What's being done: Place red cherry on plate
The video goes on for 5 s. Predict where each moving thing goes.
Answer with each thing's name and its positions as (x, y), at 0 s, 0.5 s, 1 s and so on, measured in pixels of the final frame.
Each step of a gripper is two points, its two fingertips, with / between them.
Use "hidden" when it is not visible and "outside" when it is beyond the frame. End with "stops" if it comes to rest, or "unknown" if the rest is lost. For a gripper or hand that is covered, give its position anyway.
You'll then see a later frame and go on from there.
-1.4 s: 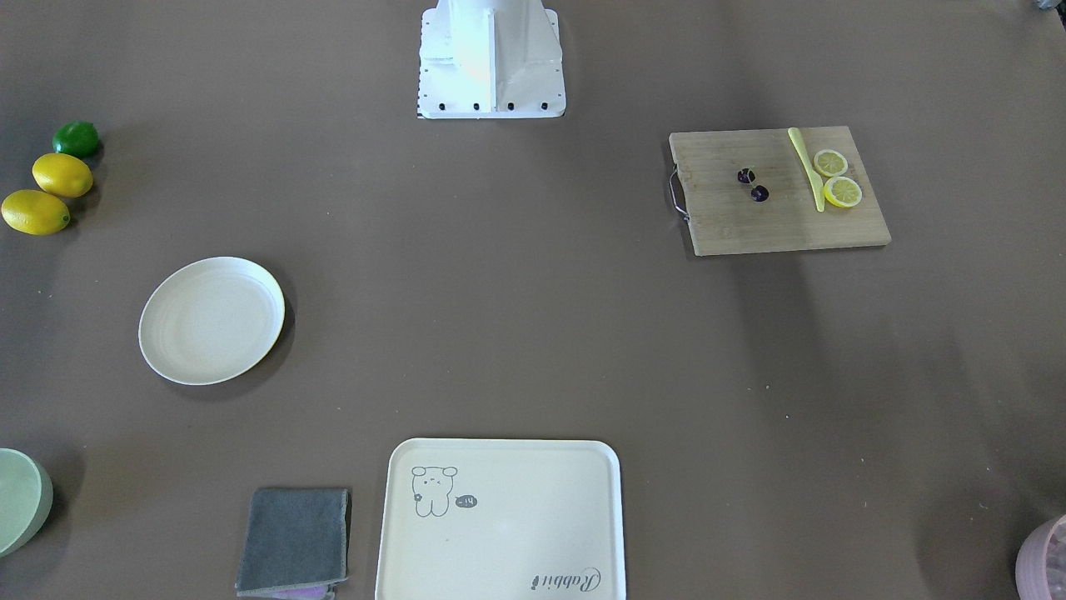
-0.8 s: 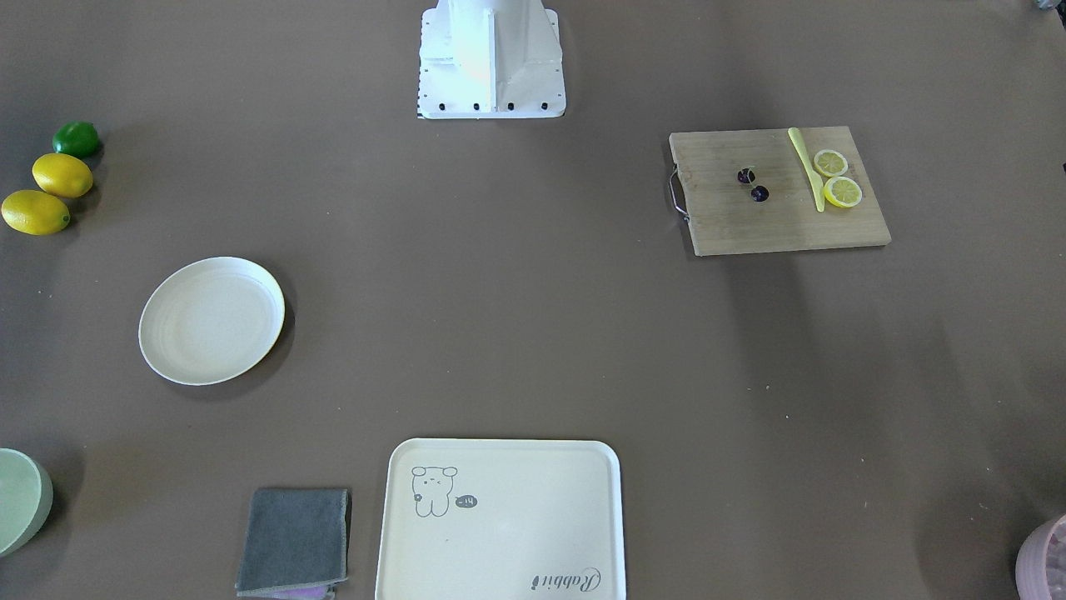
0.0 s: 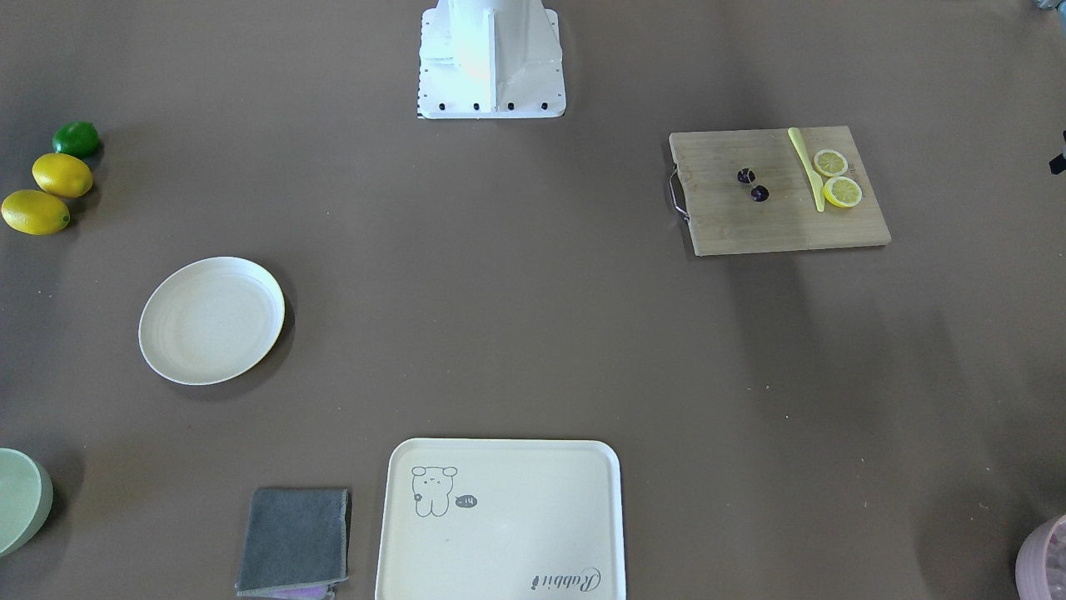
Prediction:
robot's left gripper: outside/(1053, 169) outside/(1050, 172) outside/(1062, 169) outside stops
robot's right gripper: outside outside outside outside outside outside outside (32, 284)/outside (156, 317)/(111, 329) (162, 327)/(148, 331) (164, 335)/(146, 340)

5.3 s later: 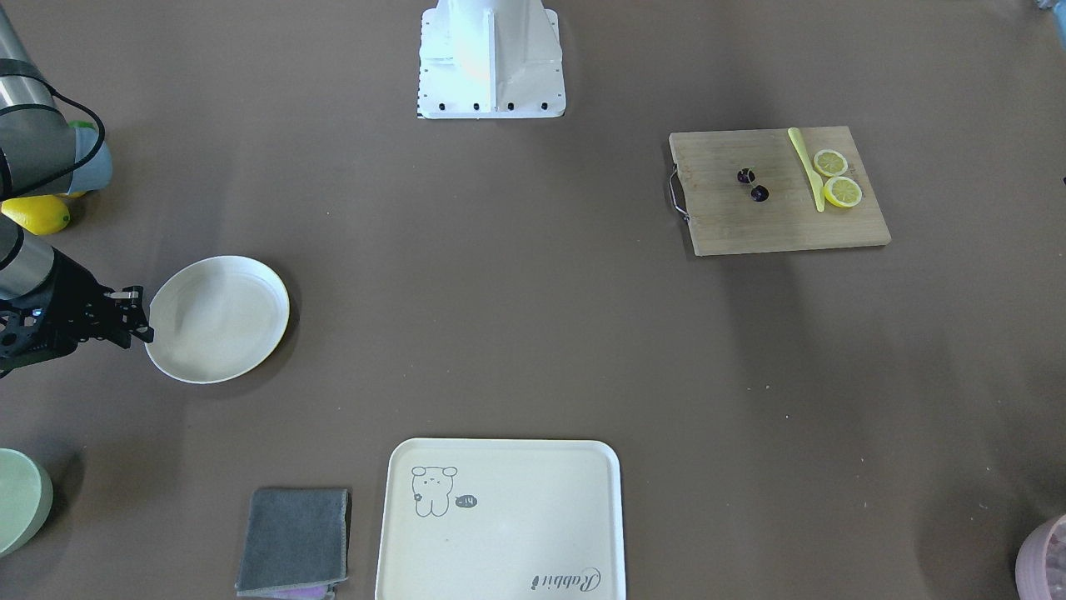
round white plate: (217, 318) (218, 319) (219, 320) (239, 315) (309, 297) (378, 280) (439, 262) (483, 249) stops
robot's left gripper: outside outside outside outside (1051, 200)/(995, 193) (878, 208)/(830, 208) (805, 191)/(763, 194) (796, 192)/(758, 197) (787, 193)/(753, 197) (776, 191)/(747, 194) (770, 193)/(750, 195)
robot's right gripper: (155, 337)/(134, 343) (156, 337)/(133, 342) (161, 336)/(142, 340) (163, 333)/(160, 334) (222, 319)/(219, 319) (333, 277)/(330, 277) (403, 255)/(401, 256) (424, 247)/(422, 248) (432, 247)/(416, 249) (438, 248)/(391, 255) (434, 249)/(383, 256)

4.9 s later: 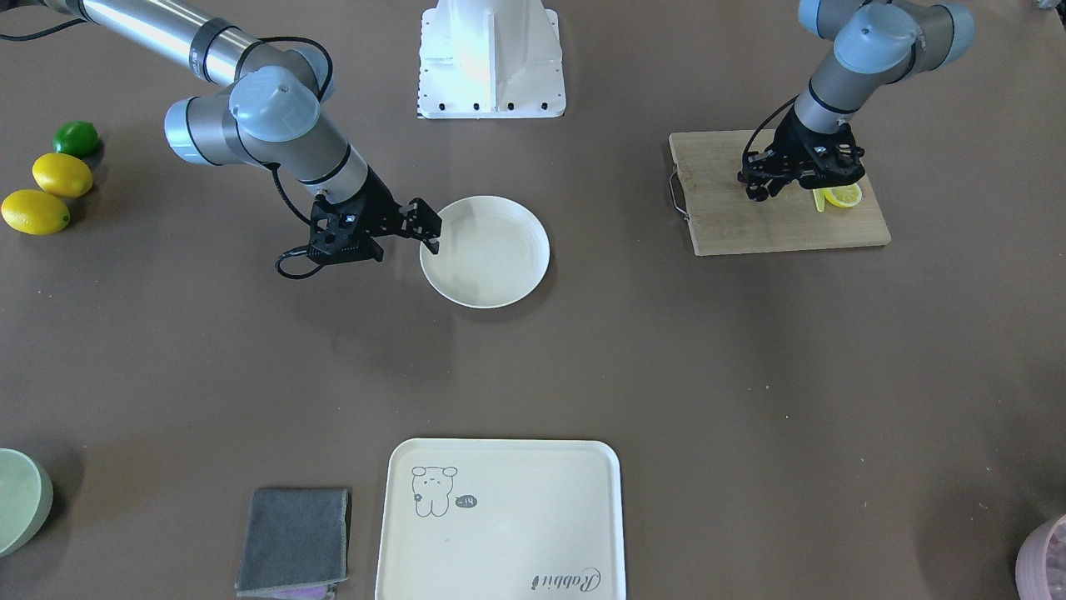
pair of dark red cherries: (753, 185) (742, 183) (703, 189) (616, 208) (537, 229) (500, 255) stops
robot's left gripper: (772, 193)/(749, 195) (762, 194)/(754, 195) (713, 203)/(705, 203) (585, 228)/(576, 229) (516, 256)/(506, 256) (529, 253)/(494, 255) (701, 260)/(644, 252) (989, 280)/(923, 263) outside outside outside
robot's right gripper: (435, 249)/(384, 256) (430, 251)/(379, 257) (406, 264)/(353, 269) (330, 275)/(276, 281) (232, 276)/(176, 287) (198, 269)/(141, 281) (127, 279)/(64, 293) (20, 292)/outside outside outside outside

